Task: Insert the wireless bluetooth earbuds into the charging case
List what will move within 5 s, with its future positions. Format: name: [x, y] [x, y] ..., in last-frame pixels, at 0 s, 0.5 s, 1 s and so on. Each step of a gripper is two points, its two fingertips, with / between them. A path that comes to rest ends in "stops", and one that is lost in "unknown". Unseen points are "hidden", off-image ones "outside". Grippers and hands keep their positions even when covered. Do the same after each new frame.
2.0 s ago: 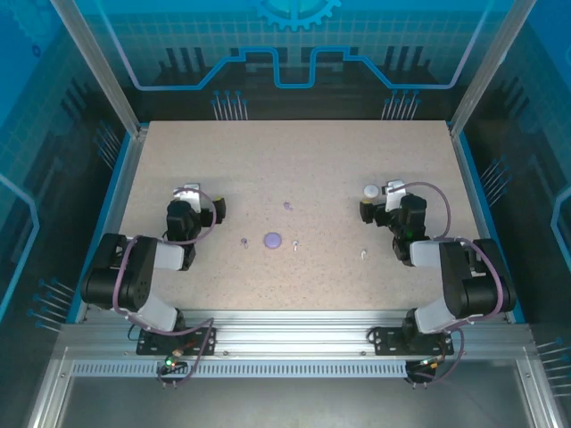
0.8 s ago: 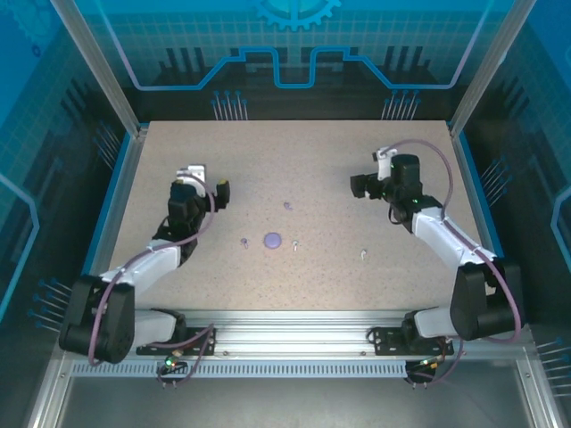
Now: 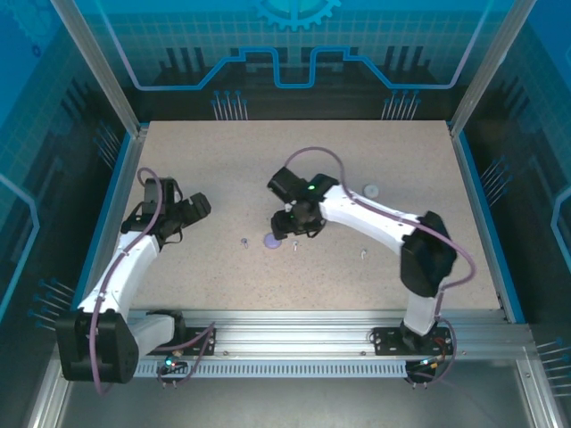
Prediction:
purple charging case: [272, 240] [272, 240] [272, 240] [274, 239] hidden hidden hidden hidden hidden hidden [252, 210]
robot's left gripper: [177, 218]/[202, 205] [183, 226]/[206, 212] [183, 226]/[206, 213] [185, 225]/[208, 212] [197, 219]/[217, 210] [230, 229]/[244, 234] [246, 227]/[257, 237] [251, 222]/[262, 233] [247, 213]/[259, 223] [249, 213]/[257, 220] [252, 214]/[256, 217]
robot's right gripper: [282, 234]/[302, 229] [266, 246]/[286, 240] [265, 245]/[283, 240] [268, 246]/[282, 243] [269, 235]/[282, 234] [269, 214]/[281, 218] [263, 208]/[273, 213] [254, 214]/[263, 219] [250, 216]/[259, 221] [246, 217]/[255, 222] [244, 215]/[259, 222]

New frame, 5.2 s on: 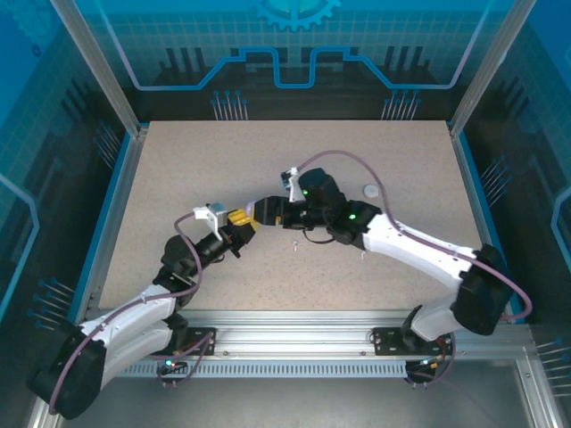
purple charging case: [252, 210] [260, 212] [267, 214] [270, 215] [271, 216] [276, 219] [282, 227] [281, 235] [278, 238] stops
robot's left gripper: [253, 212]/[256, 216] [260, 213]/[263, 217] [267, 216]/[269, 221] [269, 218]/[271, 223] [270, 218]/[272, 223] [270, 216]/[275, 229] [267, 218]/[275, 238] [272, 232]/[277, 251] [274, 234]/[278, 250] [277, 236]/[280, 249] [278, 239]/[280, 247]
robot's right gripper: [254, 213]/[270, 215] [286, 225]/[296, 206] [288, 226]/[288, 203] [283, 220]/[278, 202] [277, 218]/[273, 208] [277, 218]/[275, 214] [288, 228]/[287, 224] [286, 234]/[285, 230] [283, 241]/[282, 237] stops

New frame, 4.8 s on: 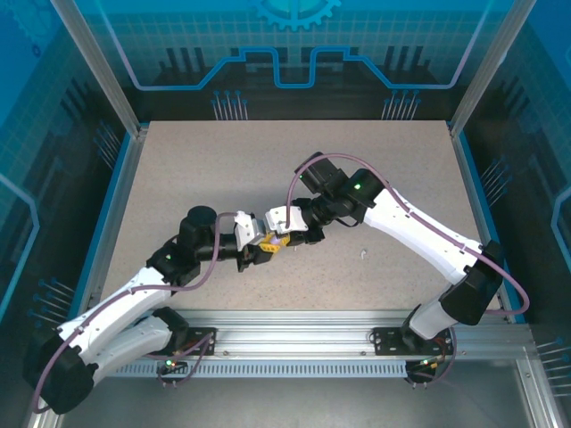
purple charging case: [277, 239] [277, 237] [279, 235] [279, 233] [273, 228] [246, 215] [216, 210] stops
robot's left gripper: [278, 239]/[280, 247] [278, 239]/[280, 246] [278, 236]/[280, 244] [277, 236]/[279, 243] [276, 234]/[278, 241] [243, 215]/[247, 220] [217, 214]/[224, 217] stops
robot's right gripper: [282, 242]/[280, 238] [282, 245]/[277, 230] [287, 232]/[285, 217] [288, 223]/[287, 208] [289, 224]/[290, 208] [286, 213]/[293, 202] [263, 228]/[272, 224] [242, 235]/[250, 232] [244, 242]/[251, 240] stops

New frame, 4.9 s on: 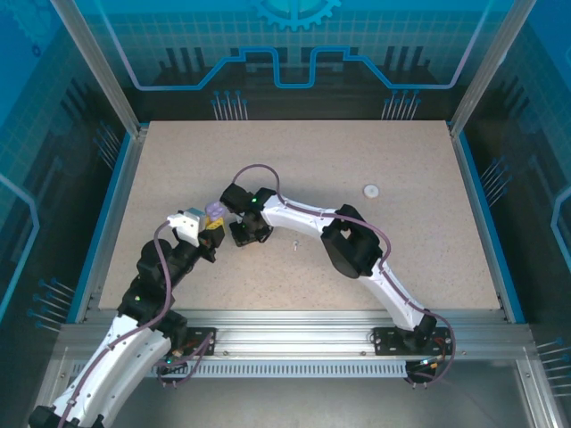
purple charging case: [214, 211] [219, 211] [230, 217] [249, 225] [267, 224] [275, 222] [277, 222] stops
robot's left gripper: [215, 216]/[222, 219] [217, 215]/[224, 218] [229, 221]/[234, 223] [248, 234]/[253, 236] [268, 229]/[273, 232] [278, 225]/[282, 229] [280, 223]/[284, 227] stops
robot's right gripper: [242, 243]/[248, 241] [245, 243]/[249, 241] [263, 241]/[268, 240] [278, 224]/[282, 223] [280, 214]/[285, 214] [281, 212]/[285, 211] stops

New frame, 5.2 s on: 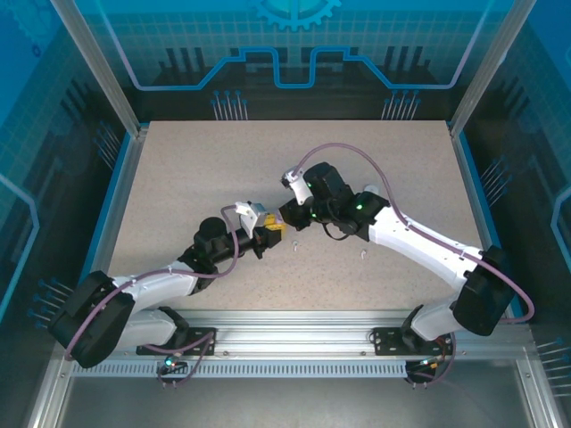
robot's right gripper: [283, 211]/[286, 208] [283, 211]/[286, 208] [284, 210]/[287, 206] [284, 212]/[287, 208] [286, 213]/[289, 209] [286, 214]/[289, 210] [287, 215]/[289, 211] [288, 217]/[290, 212] [288, 221]/[289, 215] [287, 224]/[290, 213] [297, 217]/[303, 206]

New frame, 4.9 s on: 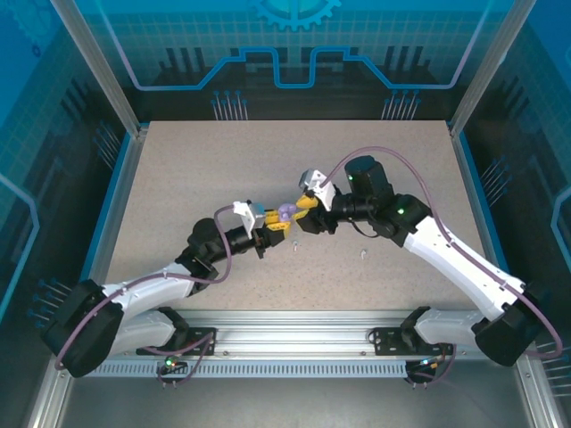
purple charging case: [286, 213] [271, 208] [252, 207] [244, 206] [244, 206] [244, 206] [244, 207] [244, 208] [245, 208] [246, 209] [252, 216]
purple earbud: [285, 216] [270, 211] [251, 209] [243, 209] [243, 209] [243, 209] [243, 209] [243, 210] [244, 210] [245, 211] [251, 218]
purple earbud: hidden hidden [287, 206] hidden [287, 206] [287, 206] [287, 206] [287, 206] hidden [293, 209] [310, 215]
robot's left gripper: [287, 217]/[290, 223] [266, 206]/[270, 211] [248, 209]/[253, 212] [244, 211]/[250, 215] [244, 211]/[250, 214] [244, 211]/[250, 214] [245, 212]/[250, 215] [245, 212]/[250, 215] [245, 213]/[251, 216] [246, 213]/[252, 216] [254, 223]/[259, 226]
robot's right gripper: [294, 218]/[298, 206] [304, 216]/[312, 209] [301, 210]/[310, 207] [284, 200]/[292, 197] [279, 203]/[286, 199] [282, 206]/[288, 202] [284, 205]/[288, 203] [285, 206]/[289, 203] [285, 206]/[290, 203] [288, 207]/[292, 206] [306, 212]/[310, 211]

